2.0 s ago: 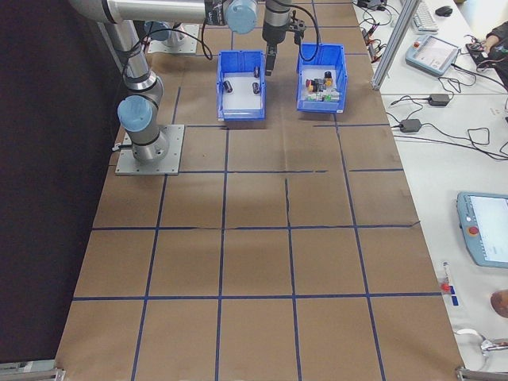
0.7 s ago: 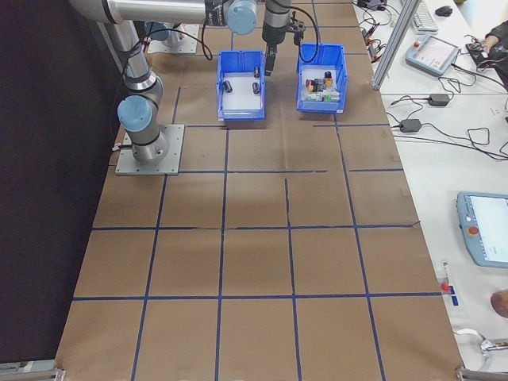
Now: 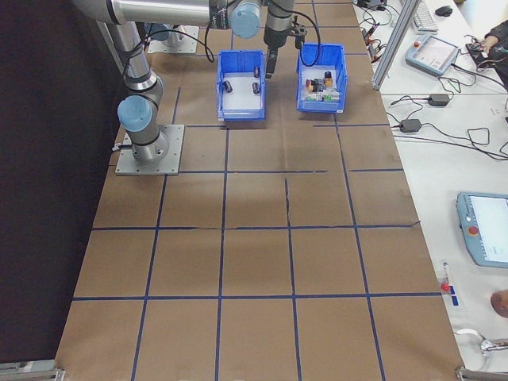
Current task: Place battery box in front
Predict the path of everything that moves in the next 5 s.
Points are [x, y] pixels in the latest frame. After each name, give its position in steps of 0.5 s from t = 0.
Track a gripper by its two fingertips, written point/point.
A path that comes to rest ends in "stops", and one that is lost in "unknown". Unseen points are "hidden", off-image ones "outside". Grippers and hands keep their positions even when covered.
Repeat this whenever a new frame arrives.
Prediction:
right gripper: [270, 67]/[269, 79] [275, 67]/[277, 79] [281, 67]/[285, 79] [286, 62]/[301, 74] [287, 59]/[307, 68] [287, 56]/[310, 61] [288, 53]/[312, 55] [289, 61]/[312, 62] [292, 66]/[309, 67] [295, 69]/[304, 69] [304, 70]/[309, 70]
left gripper: outside outside outside outside outside outside [209, 64]/[232, 64] [208, 69]/[230, 69] [210, 73]/[228, 73] [213, 74]/[226, 74] [217, 71]/[226, 71]

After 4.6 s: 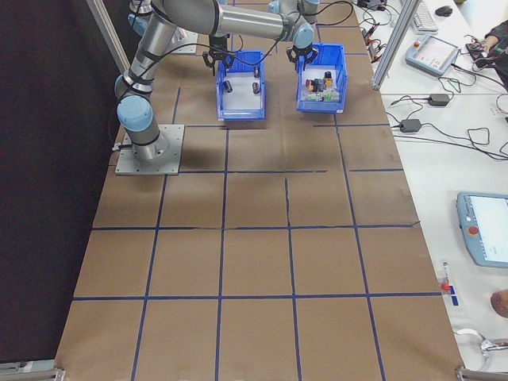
blue bin with black batteries: [241, 86] [244, 82] [247, 79] [256, 69] [268, 54] [281, 40] [297, 45] [314, 54] [315, 64] [315, 74] [315, 79]
blue bin with colorful buttons: [321, 79] [331, 79] [340, 79] [335, 91] [321, 111] [307, 131] [303, 134] [300, 134] [299, 134] [297, 135] [290, 131]
right gripper: [296, 69]/[303, 70] [305, 70]/[311, 70] [314, 70]/[318, 70] [309, 82]/[312, 82] [291, 102]/[295, 102] [274, 122]/[278, 122] [271, 125]/[275, 125] [269, 125]/[273, 125] [268, 125]/[272, 125] [267, 125]/[271, 125] [260, 121]/[264, 121]
left gripper: [214, 75]/[225, 75] [218, 71]/[227, 71] [223, 67]/[228, 67] [232, 57]/[236, 57] [245, 42]/[248, 42] [258, 28]/[261, 28] [273, 33]/[277, 33] [289, 41]/[293, 41] [289, 46]/[300, 46] [288, 50]/[307, 50] [285, 40]/[303, 42]

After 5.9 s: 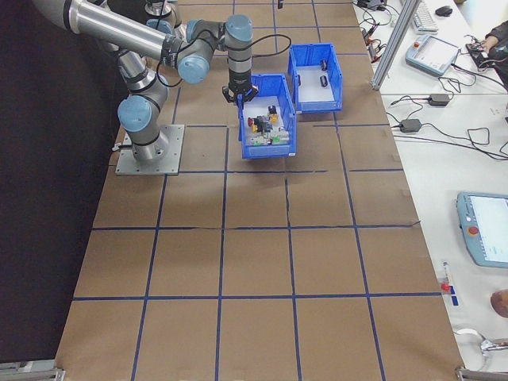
blue bin with colorful buttons: [267, 117] [260, 106] [253, 96] [251, 92] [249, 88] stops
right gripper: [239, 107]/[242, 107] [233, 97]/[236, 97] [228, 87]/[231, 87] [226, 82]/[230, 82] [225, 77]/[230, 77] [223, 75]/[234, 75] [220, 73]/[238, 73] [227, 70]/[247, 72] [242, 65]/[261, 71] [260, 66]/[271, 75] [279, 70]/[279, 82]

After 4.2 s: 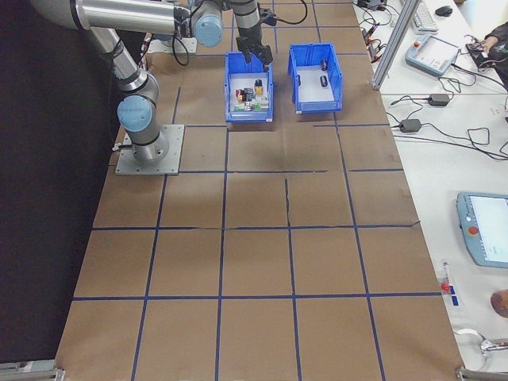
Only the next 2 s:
right gripper: [248, 63]/[266, 71] [267, 67]/[274, 78] [277, 69]/[277, 81] [273, 67]/[273, 79] [270, 66]/[270, 77]

